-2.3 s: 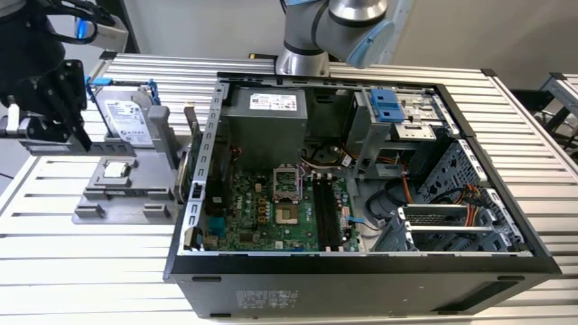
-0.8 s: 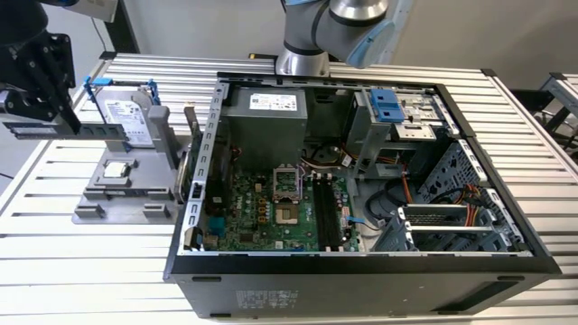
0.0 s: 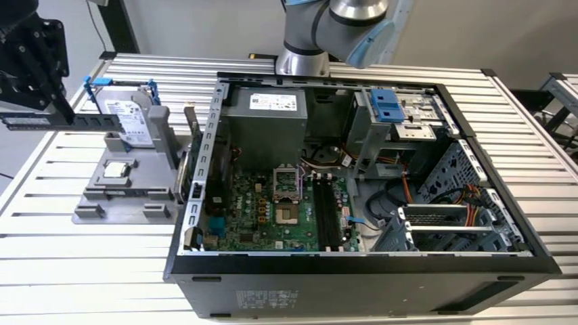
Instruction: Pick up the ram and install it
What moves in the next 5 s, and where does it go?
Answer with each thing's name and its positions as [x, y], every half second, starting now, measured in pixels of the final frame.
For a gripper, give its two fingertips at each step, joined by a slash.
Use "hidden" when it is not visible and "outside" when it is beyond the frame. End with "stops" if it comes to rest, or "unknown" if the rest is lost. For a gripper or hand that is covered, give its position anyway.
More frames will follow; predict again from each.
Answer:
RAM stick: [61, 122] [61, 120] [60, 118] [60, 116] [72, 116] [85, 116] [97, 116] [109, 116] [121, 116] [133, 116] [145, 116]
gripper: [63, 118]/[63, 118] [60, 113]/[60, 113] [60, 112]/[60, 112] [63, 112]/[63, 112] [77, 113]/[77, 113] [90, 113]/[90, 113] [102, 113]/[102, 113] [115, 114]/[115, 114] [127, 114]/[127, 114] [140, 114]/[140, 114] [152, 115]/[152, 115]

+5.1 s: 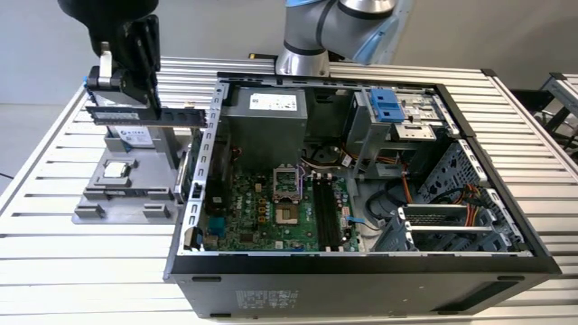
RAM stick: [147, 116] [161, 117] [174, 117] [186, 117] [199, 117] [210, 118] [222, 118] [233, 118] [245, 118] [255, 118] [265, 118]
gripper: [155, 115]/[155, 115] [167, 115]/[167, 115] [180, 115]/[180, 115] [192, 116]/[192, 116] [204, 116]/[204, 116] [215, 116]/[215, 116] [227, 116]/[227, 116] [238, 117]/[238, 117] [248, 117]/[248, 117] [259, 117]/[259, 117] [269, 118]/[269, 118]

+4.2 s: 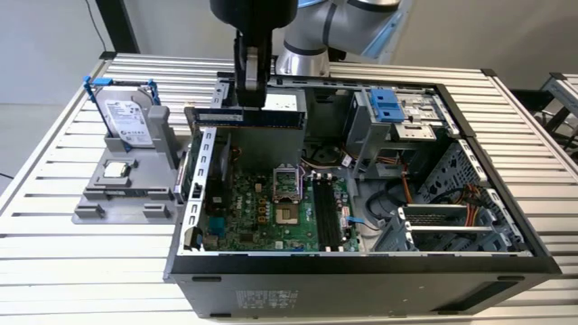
RAM stick: [249, 118] [259, 118] [269, 118] [279, 118] [289, 118] [300, 118] [310, 119] [319, 119] [328, 120] [337, 120] [344, 120]
gripper: [253, 117]/[253, 117] [263, 117]/[263, 117] [274, 118]/[274, 118] [284, 118]/[284, 118] [294, 118]/[294, 118] [304, 118]/[304, 118] [314, 119]/[314, 119] [323, 119]/[323, 119] [331, 119]/[331, 119] [341, 119]/[341, 119] [348, 120]/[348, 120]

